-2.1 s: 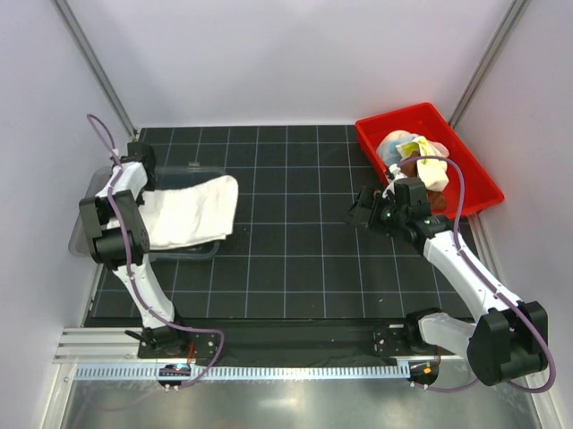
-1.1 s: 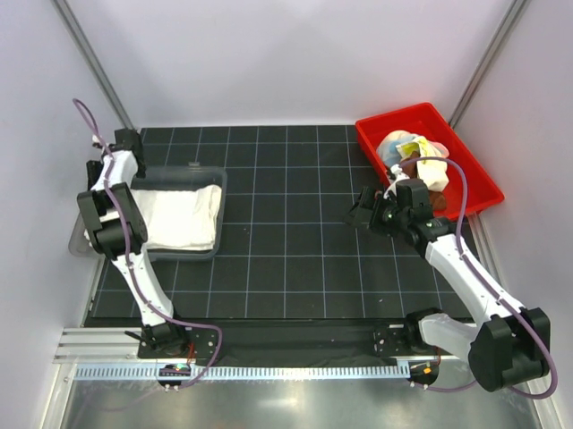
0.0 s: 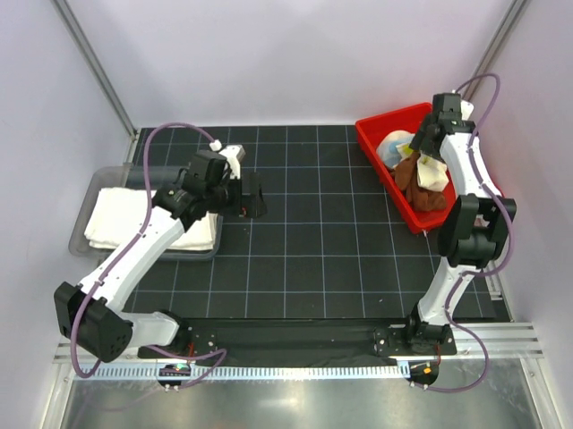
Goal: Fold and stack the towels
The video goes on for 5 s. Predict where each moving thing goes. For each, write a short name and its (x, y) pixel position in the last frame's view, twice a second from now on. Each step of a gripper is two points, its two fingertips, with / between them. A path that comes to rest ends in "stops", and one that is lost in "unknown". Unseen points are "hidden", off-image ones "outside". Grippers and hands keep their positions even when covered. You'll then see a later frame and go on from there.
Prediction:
brown towel: (418, 184) (418, 184) (418, 184) (413, 174) (391, 160) (328, 179) (287, 210) (283, 242) (278, 274) stops
yellow towel: (430, 168) (435, 171) (435, 173) (434, 173) (430, 181) (426, 189) stops
robot's left gripper: (236, 207)/(266, 209) (243, 208)/(271, 211) (245, 209)/(273, 212) (245, 211)/(272, 213) (243, 199)/(272, 199) (242, 182)/(267, 191) (247, 174)/(271, 183) (253, 196)/(276, 200) (284, 190)/(304, 195) (305, 175)/(323, 182) (327, 188)/(338, 199)
robot's right gripper: (419, 151)/(443, 161) (445, 157)/(463, 164) (398, 164)/(417, 172) (410, 171)/(410, 171) (389, 98)/(390, 98) (317, 134)/(317, 133) (319, 165)/(319, 165) (359, 244)/(359, 244) (319, 185)/(331, 189) (354, 214)/(368, 222) (356, 259)/(370, 269)

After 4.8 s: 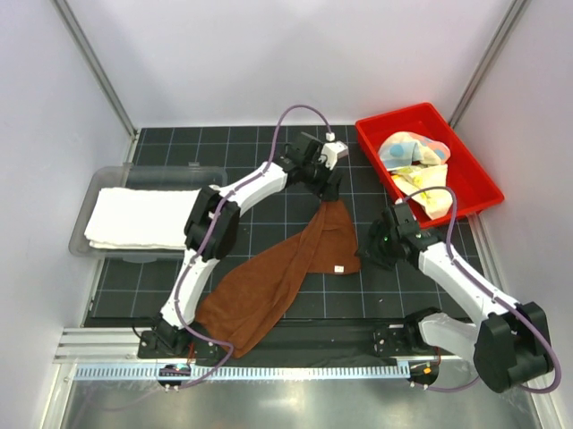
brown towel: (278, 276) (278, 276) (278, 276) (278, 276) (293, 261) (334, 187) (318, 205) (341, 266) (345, 267) (333, 265) (318, 273)
robot's left gripper: (326, 188)/(338, 198) (326, 190)/(334, 203) (331, 197)/(336, 210) (335, 204)/(335, 204) (335, 174)/(335, 174) (298, 130)/(298, 130) (262, 171)/(262, 171) (302, 197)/(303, 199) (305, 198)/(305, 198) (261, 202)/(261, 202) (255, 208)/(255, 208)
robot's right gripper: (356, 254)/(371, 263) (353, 267)/(366, 277) (348, 265)/(358, 272) (355, 268)/(355, 269) (370, 230)/(370, 231) (403, 134)/(403, 135) (429, 176)/(429, 175) (384, 183)/(384, 183) (381, 189)/(381, 189) (393, 220)/(394, 220) (385, 231)/(385, 231)

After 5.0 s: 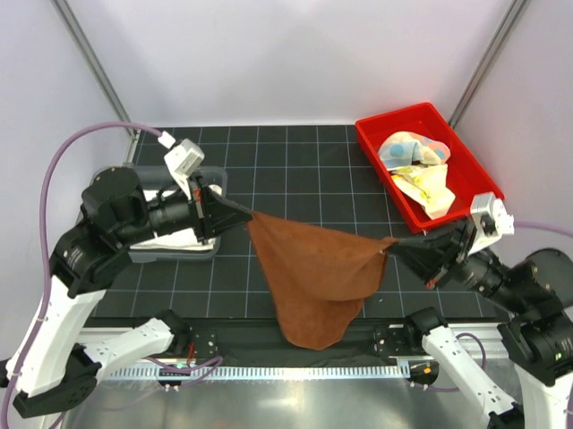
brown towel: (318, 273) (317, 265) (320, 242) (308, 216) (297, 190) (297, 184) (303, 197) (292, 222) (294, 220) (293, 209) (294, 214)
robot's left gripper: (254, 212)/(254, 212) (250, 211)/(250, 211) (232, 159)/(232, 159) (241, 140)/(241, 140) (246, 110)/(246, 110) (242, 112)/(242, 112) (224, 161)/(224, 161) (240, 123)/(240, 123) (250, 138)/(250, 138) (250, 127)/(250, 127) (252, 132)/(252, 132)
robot's right gripper: (386, 237)/(386, 237) (389, 238)/(389, 238) (412, 171)/(413, 171) (400, 151)/(401, 151) (337, 113)/(337, 113) (337, 112)/(337, 112) (382, 173)/(382, 173) (361, 139)/(361, 139) (342, 142)/(342, 142) (335, 128)/(335, 128) (334, 136)/(335, 136)

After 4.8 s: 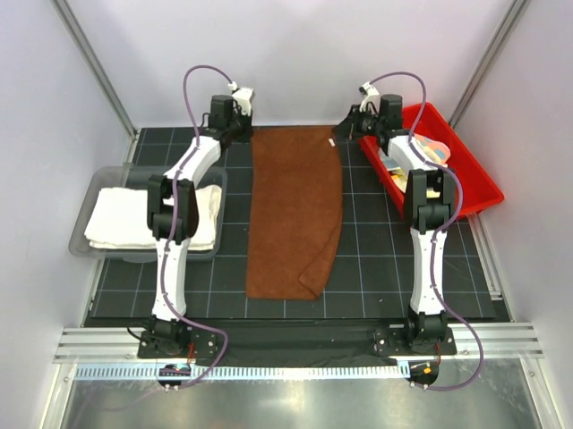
brown towel: (294, 211) (294, 220) (294, 229) (293, 236) (293, 240) stops
robot's left gripper: (252, 132)/(252, 132) (251, 146)/(251, 146) (256, 165)/(256, 165) (253, 183)/(253, 183) (253, 198)/(253, 198) (257, 193)/(257, 193) (259, 195)/(259, 195) stops
robot's right gripper: (334, 130)/(335, 130) (336, 158)/(336, 158) (343, 175)/(344, 175) (342, 195)/(343, 195) (343, 213)/(343, 212) (337, 201)/(346, 201) (297, 253)/(305, 250) (296, 268)/(303, 265) (300, 278)/(308, 275) (307, 279)/(307, 279) (321, 274)/(321, 274)

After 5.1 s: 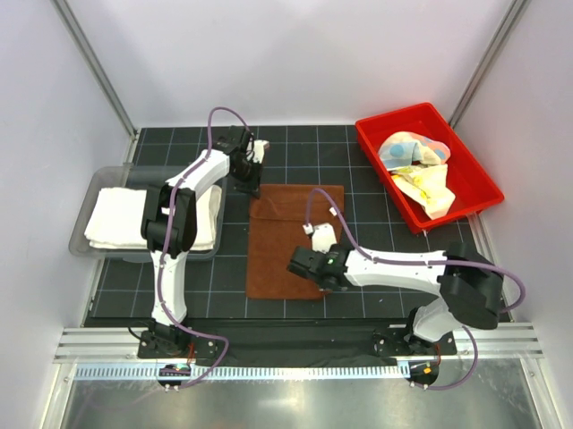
brown towel: (295, 241) (301, 246) (302, 247) (302, 247) (302, 247) (302, 247) (302, 247) (302, 246) (302, 246) (303, 249) (304, 253)
robot's left gripper: (259, 197)/(259, 197) (259, 197)/(259, 197) (259, 198)/(259, 198) (260, 199)/(260, 199) (260, 199)/(260, 199) (261, 199)/(261, 199) (262, 200)/(262, 200) (260, 200)/(260, 200) (256, 189)/(256, 189) (260, 215)/(260, 215) (258, 231)/(258, 231)
robot's right gripper: (332, 278)/(332, 278) (348, 293)/(350, 293) (344, 278)/(357, 280) (338, 212)/(350, 213) (337, 197)/(345, 198) (337, 203)/(345, 204) (334, 204)/(341, 206) (338, 203)/(338, 203) (349, 190)/(350, 190) (357, 215)/(357, 215) (356, 235)/(356, 235)

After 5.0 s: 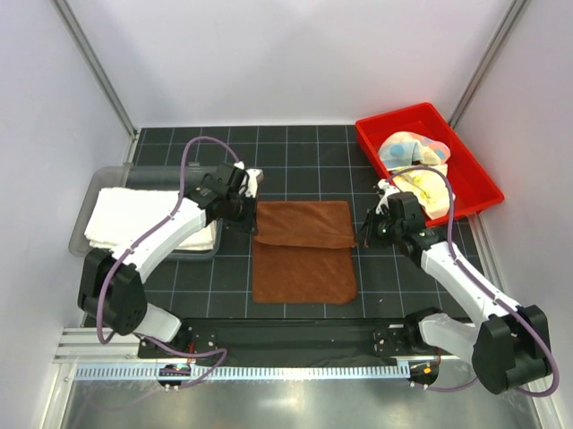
brown towel: (304, 253) (304, 255) (304, 258) (304, 260) (304, 261) (304, 264) stops
robot's left gripper: (257, 232)/(257, 232) (256, 255)/(256, 255) (255, 258)/(255, 258) (253, 255)/(253, 255) (250, 274)/(250, 274) (252, 275)/(252, 275) (257, 273)/(257, 273) (257, 285)/(257, 285) (254, 293)/(260, 295) (256, 251)/(265, 251) (282, 286)/(288, 288)
robot's right gripper: (356, 238)/(356, 238) (352, 259)/(352, 259) (357, 259)/(358, 259) (358, 258)/(358, 258) (355, 275)/(355, 275) (355, 277)/(355, 277) (358, 272)/(358, 272) (360, 284)/(362, 285) (360, 285)/(366, 288) (348, 251)/(356, 253) (350, 278)/(356, 279)

